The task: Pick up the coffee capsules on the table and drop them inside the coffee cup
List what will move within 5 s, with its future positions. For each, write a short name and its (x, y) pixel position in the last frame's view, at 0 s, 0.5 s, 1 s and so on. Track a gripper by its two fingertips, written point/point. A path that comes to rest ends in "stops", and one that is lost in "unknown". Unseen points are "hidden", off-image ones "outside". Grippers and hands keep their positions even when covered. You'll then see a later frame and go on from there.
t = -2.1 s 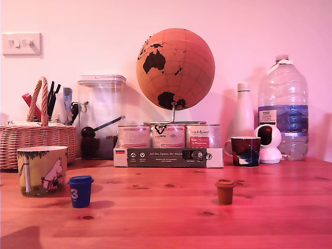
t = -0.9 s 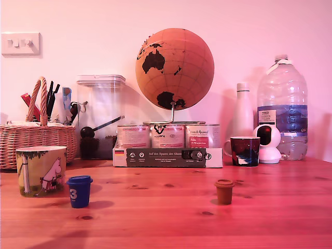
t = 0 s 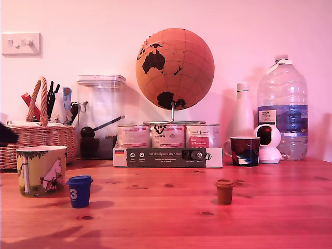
blue coffee capsule: (80, 191) (80, 191) (80, 191) (80, 191) (80, 191) (80, 191) (80, 191) (80, 191) (75, 178) (62, 146) (44, 120)
black robot gripper: (16, 141)/(18, 137) (26, 141)/(28, 137) (39, 149)/(41, 146) (52, 170)/(53, 166) (64, 183)/(62, 177) (85, 194)/(72, 184) (97, 201)/(79, 188) (94, 201)/(83, 191) (84, 189)/(81, 182) (71, 156)/(69, 150) (54, 131)/(52, 126)

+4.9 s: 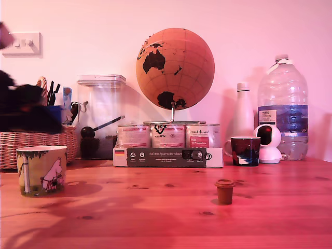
blue coffee capsule: (51, 119) (16, 123) (20, 117) (31, 125) (38, 137) (38, 138) hidden hidden hidden hidden hidden
black robot gripper: (61, 130)/(59, 125) (25, 134)/(24, 129) (29, 127)/(29, 123) (37, 135)/(40, 132) (41, 149)/(46, 145) (40, 149)/(47, 145) (30, 149)/(55, 143) (30, 148)/(52, 143) (42, 89)/(48, 86) (70, 58)/(72, 55) (100, 77)/(102, 73)

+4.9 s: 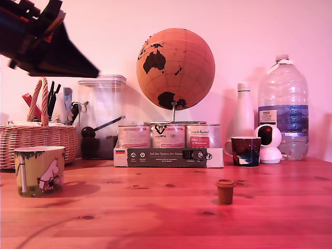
black robot gripper: (96, 76)/(99, 72) (116, 81)/(118, 78) (119, 129)/(121, 125) (121, 160)/(123, 156) (127, 159)/(129, 155) (142, 180)/(144, 176) (155, 196)/(156, 191) (187, 190)/(188, 185) (207, 191)/(205, 184) (227, 191)/(221, 183) (239, 198)/(226, 187)

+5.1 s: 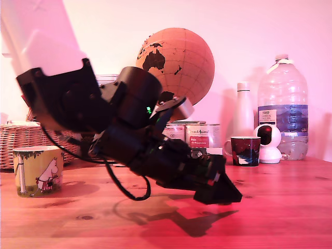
brown coffee capsule: (225, 192) (219, 183) (212, 173) (205, 164) (199, 155) (177, 143) (122, 128) (63, 123) (47, 124) (28, 127) (21, 133)
black robot gripper: (241, 199)/(226, 188) (232, 190)/(223, 181) (223, 181)/(220, 173) (214, 172)/(217, 166) (205, 163)/(214, 159) (183, 151)/(192, 148) (126, 136)/(135, 134) (68, 132)/(77, 130) (52, 132)/(61, 130) (33, 136)/(42, 134) (26, 143)/(36, 141)

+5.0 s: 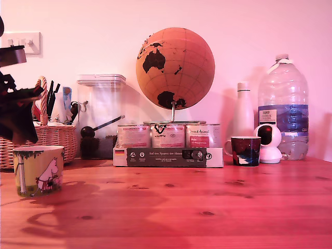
brown coffee capsule: (21, 133) (28, 128) (43, 139) hidden hidden hidden hidden hidden hidden hidden hidden
black robot gripper: (26, 143)/(36, 141) (33, 137)/(43, 135) (46, 148)/(56, 146) (36, 149)/(55, 147) (28, 148)/(64, 146) (26, 125)/(54, 122) (26, 85)/(35, 82) (12, 74)/(16, 71) (0, 103)/(3, 100) outside outside

